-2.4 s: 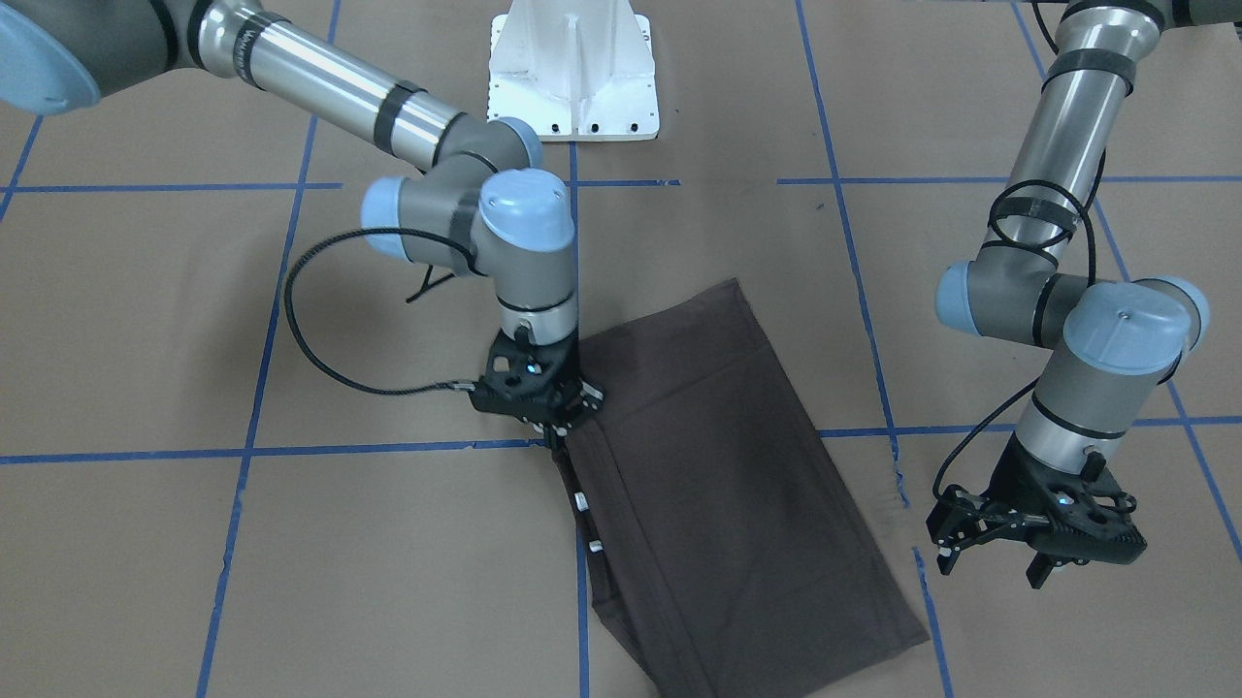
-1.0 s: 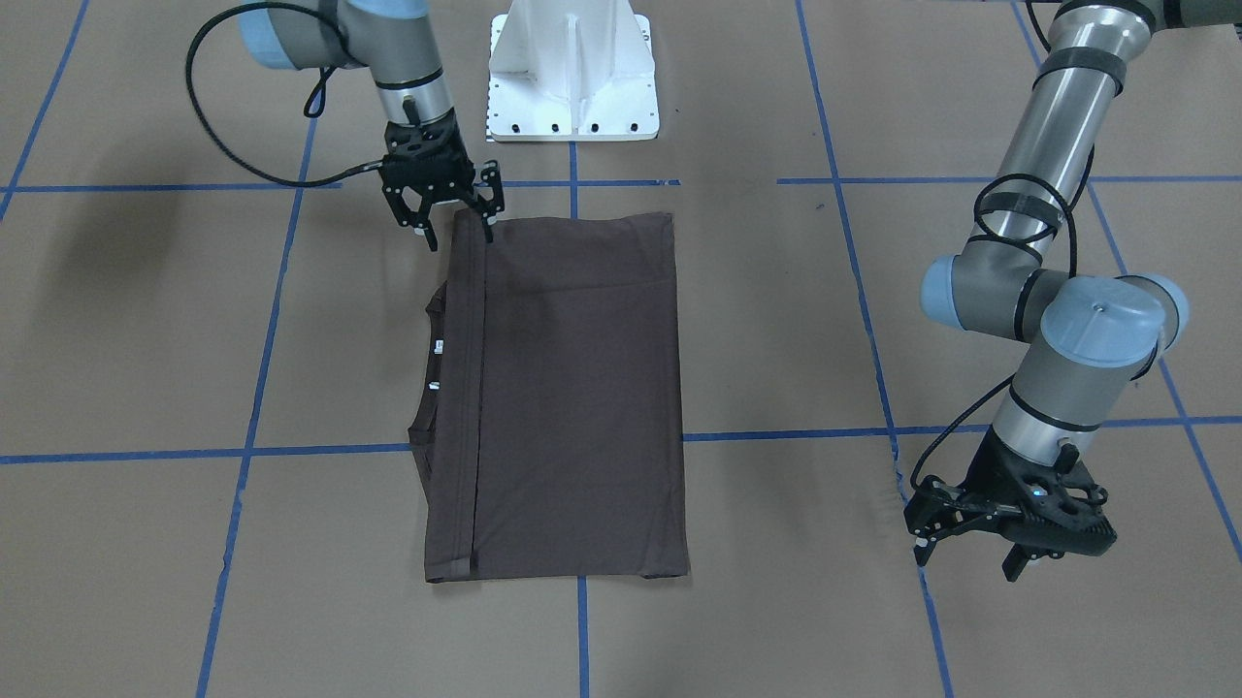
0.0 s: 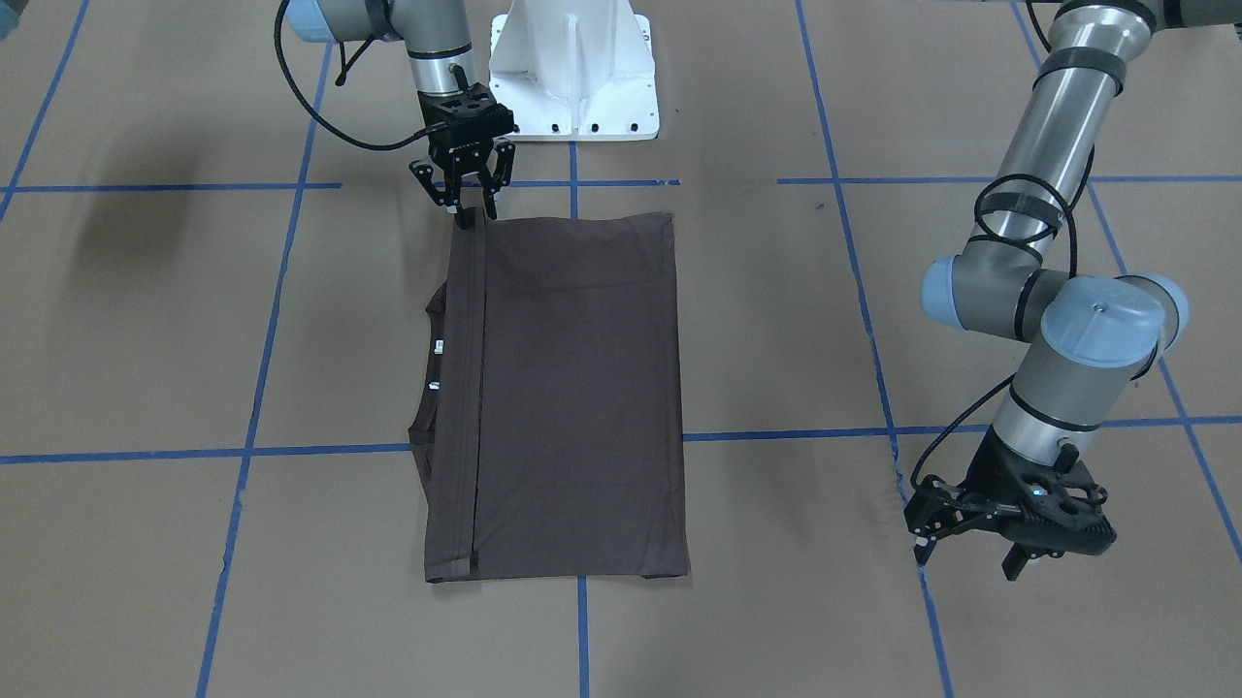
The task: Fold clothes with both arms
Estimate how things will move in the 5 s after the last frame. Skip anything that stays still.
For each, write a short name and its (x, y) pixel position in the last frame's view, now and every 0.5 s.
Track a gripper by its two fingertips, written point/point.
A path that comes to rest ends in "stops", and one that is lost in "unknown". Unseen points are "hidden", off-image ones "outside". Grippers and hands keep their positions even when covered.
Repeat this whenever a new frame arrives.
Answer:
robot's left gripper: (1002, 573)/(921, 558) (1002, 573)/(921, 558) (1002, 573)/(921, 558) (995, 571)/(915, 557) (989, 568)/(909, 554) (982, 567)/(903, 552) stops
robot's right gripper: (491, 220)/(462, 229) (483, 223)/(464, 229) (474, 226)/(473, 226) (435, 227)/(433, 227) (417, 225)/(410, 226) (448, 215)/(406, 222) (472, 251)/(405, 259) (468, 281)/(401, 288) (455, 292)/(388, 298) (409, 310)/(341, 317) (335, 335)/(261, 342)

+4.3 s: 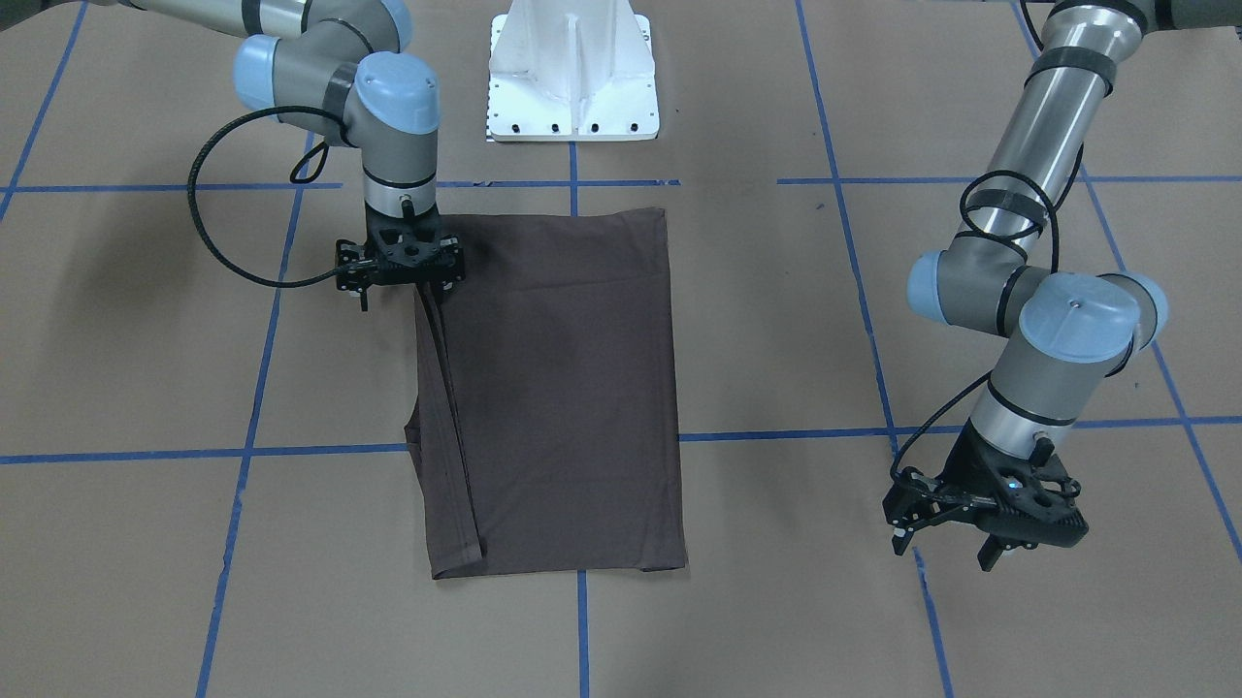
robot's left gripper: (977, 564)/(898, 549) (976, 564)/(897, 549) (967, 562)/(888, 546) (943, 554)/(864, 537) (933, 549)/(854, 530) (931, 548)/(852, 529) (931, 548)/(853, 528) (929, 547)/(850, 528) (916, 541)/(838, 520) stops
robot's right gripper: (434, 302)/(367, 308) (363, 325)/(292, 331) (324, 347)/(246, 356) (401, 379)/(322, 391) (430, 383)/(357, 397) (434, 374)/(364, 388) (399, 398)/(326, 415) (293, 453)/(211, 474) (326, 481)/(239, 503) (421, 464)/(342, 485) (429, 452)/(355, 473)

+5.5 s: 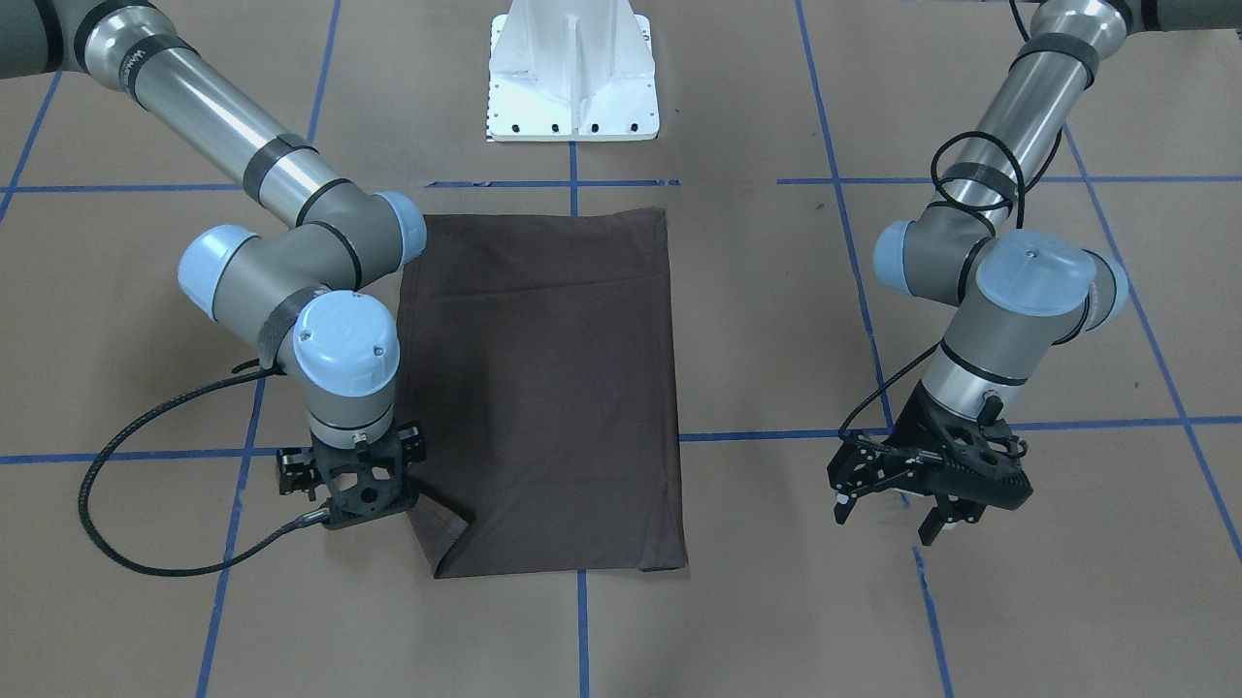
robot's left gripper: (918, 539)/(840, 519) (915, 538)/(837, 517) (858, 481)/(783, 462) (762, 303)/(699, 285) (702, 233)/(651, 225) (672, 231)/(636, 230) (668, 228)/(633, 227) (664, 227)/(633, 225) (668, 225)/(633, 224) (660, 223)/(634, 221) (653, 219)/(634, 218)
robot's right gripper: (392, 474)/(315, 493) (305, 526)/(218, 544) (335, 491)/(247, 507) (386, 333)/(311, 335) (444, 229)/(380, 229) stops

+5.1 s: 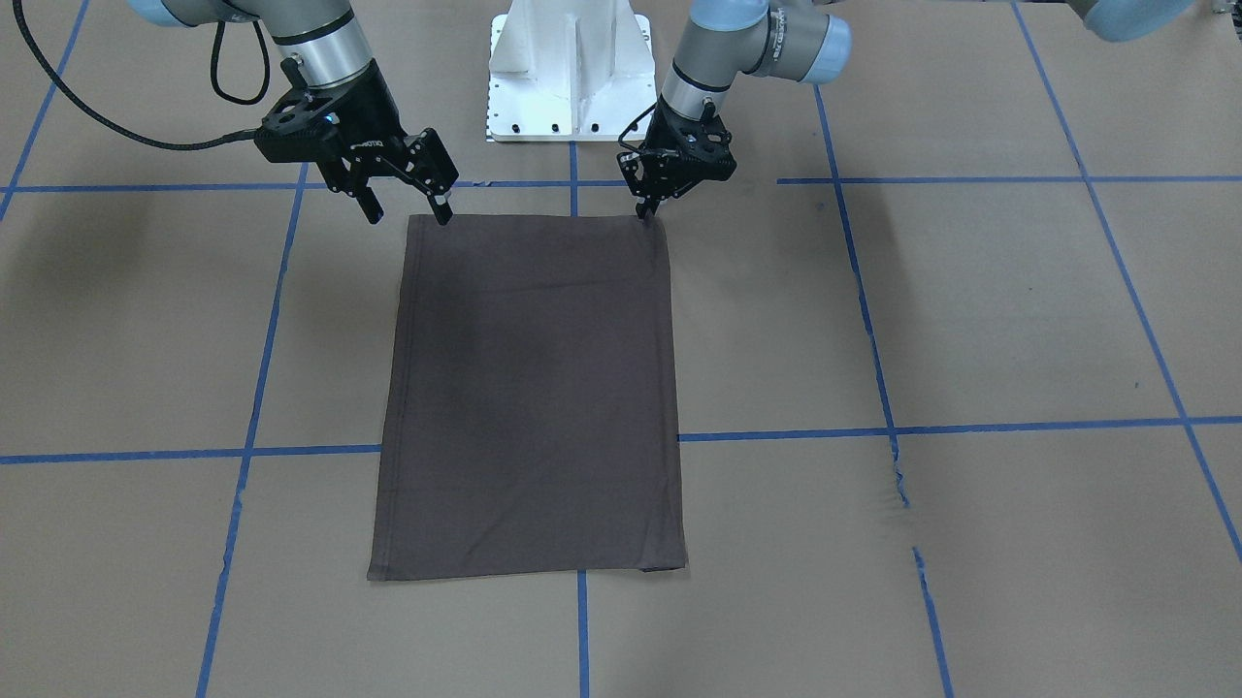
robot's left gripper: (650, 218)/(634, 217) (639, 214)/(637, 214) (635, 211)/(634, 211) (633, 207)/(631, 207) stops
robot's right gripper: (445, 223)/(382, 223) (448, 223)/(387, 220) (460, 214)/(417, 198) (476, 214)/(441, 191) (480, 232)/(443, 209) (478, 246)/(441, 222) (479, 246)/(443, 223) (477, 248)/(443, 225) (470, 245)/(452, 233) (469, 244)/(455, 235) (473, 241)/(472, 240)

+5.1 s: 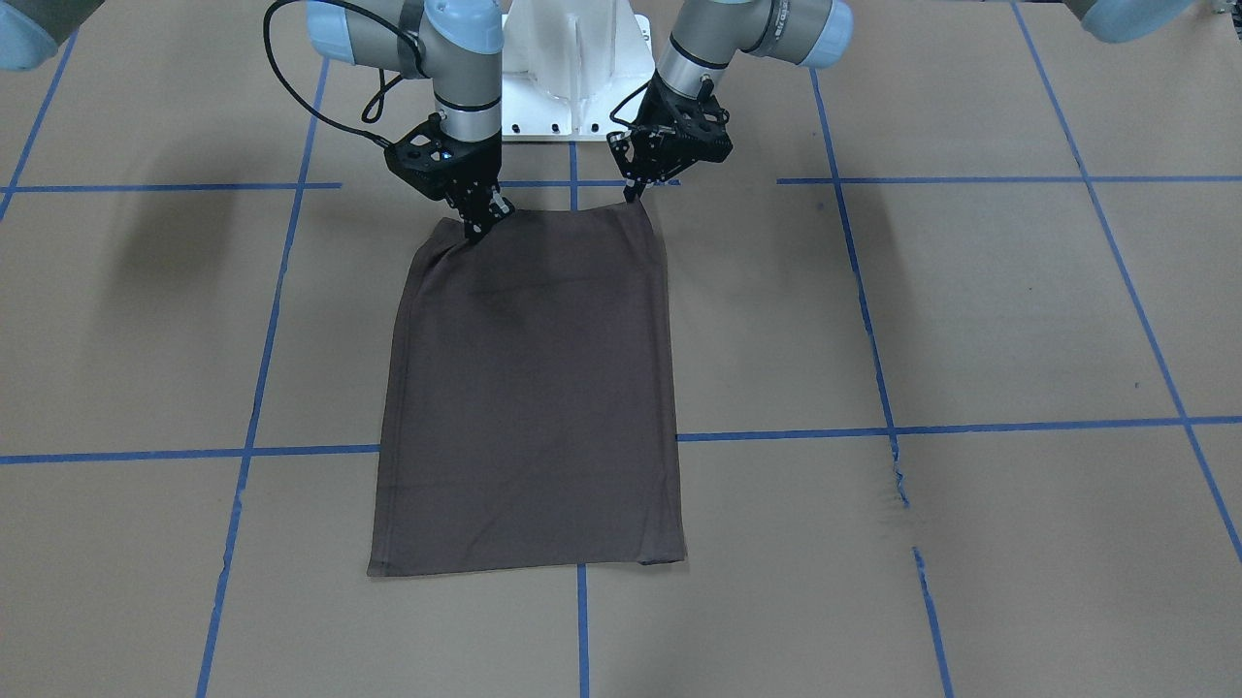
dark brown shirt: (530, 392) (537, 376) (548, 363) (559, 349) (569, 338) (569, 345) stops
robot's left gripper: (630, 202)/(628, 202) (629, 156)/(627, 155) (649, 73)/(647, 73) (656, 154)/(654, 154) (677, 296)/(675, 296) (672, 383)/(670, 383) (679, 417)/(675, 418) (721, 418)/(672, 415) (755, 415)/(683, 407) (756, 414)/(683, 406) (764, 408)/(692, 400)
robot's right gripper: (474, 241)/(473, 240) (482, 207)/(481, 206) (467, 128)/(466, 127) (479, 182)/(478, 182) (497, 264)/(496, 263) (507, 337)/(505, 336) (500, 382)/(498, 381) (516, 391)/(477, 376) (548, 298)/(481, 288) (533, 262)/(467, 265) (525, 267)/(462, 272)

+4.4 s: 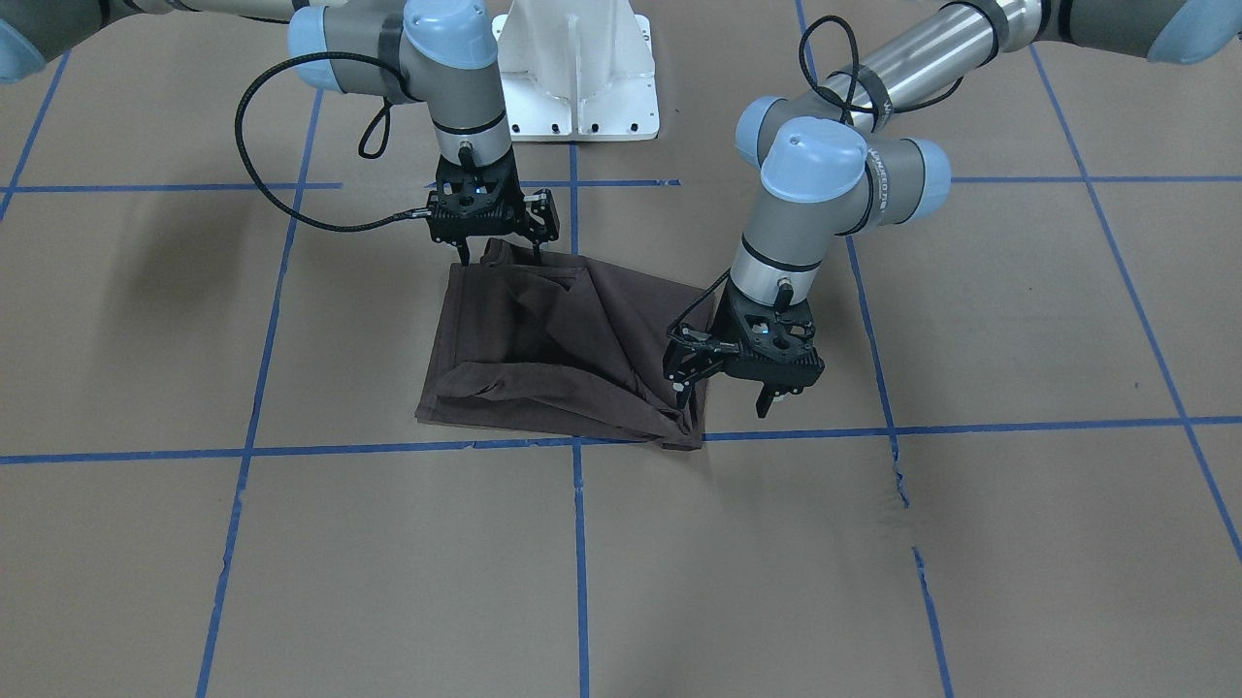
dark brown shirt: (569, 351) (569, 351) (569, 351) (561, 360) (550, 371) (540, 383) (538, 386) (542, 389) (550, 395) (560, 401) (584, 418)
robot's left gripper: (756, 414)/(683, 406) (763, 409)/(691, 401) (766, 406)/(693, 397) (764, 404)/(692, 395) (762, 401)/(690, 393) (763, 399)/(691, 391) (756, 395)/(685, 389) (719, 388)/(661, 393) (673, 395)/(651, 399) (701, 445)/(700, 445) (749, 489)/(734, 490)
robot's right gripper: (535, 262)/(469, 263) (526, 266)/(461, 272) (508, 273)/(483, 275) (490, 286)/(487, 286) (448, 336)/(445, 335) (429, 379)/(423, 378) (441, 399)/(383, 395) (425, 409)/(347, 406) (423, 407)/(344, 405) (421, 408)/(342, 405) (443, 404)/(364, 404)

